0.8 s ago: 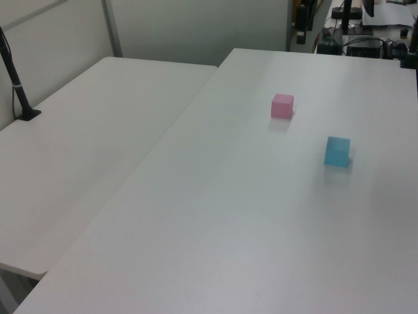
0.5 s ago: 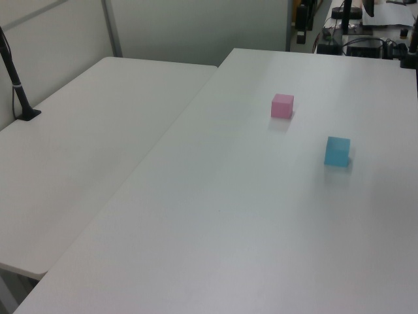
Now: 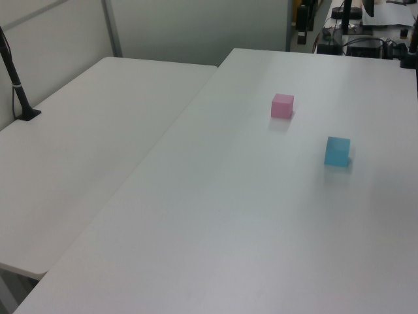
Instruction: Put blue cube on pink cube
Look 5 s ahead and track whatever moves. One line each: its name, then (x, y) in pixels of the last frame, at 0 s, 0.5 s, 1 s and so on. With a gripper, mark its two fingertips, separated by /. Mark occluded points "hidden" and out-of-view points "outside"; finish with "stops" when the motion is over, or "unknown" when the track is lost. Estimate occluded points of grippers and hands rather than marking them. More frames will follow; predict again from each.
blue cube: (337, 151) (337, 151) (337, 151) (337, 151) (337, 151) (337, 151) (337, 151) (334, 138) (331, 99) (331, 66) (314, 59)
gripper: (309, 32)/(302, 44) (311, 36)/(304, 49) (353, 37)/(350, 50) (361, 71)/(360, 85) (352, 113)/(351, 128) (341, 137)/(339, 154) (340, 141)/(339, 155) (337, 142)/(336, 153) (335, 90)/(333, 100) (335, 52)/(333, 61) (317, 51)/(313, 59)

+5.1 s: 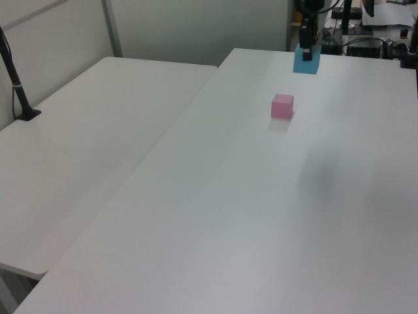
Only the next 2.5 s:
blue cube: (307, 59) (297, 62) (289, 71) (285, 82) (283, 89) (283, 91)
gripper: (311, 52)/(307, 60) (299, 54)/(296, 62) (296, 60)/(292, 67) (288, 80)/(284, 88) stops

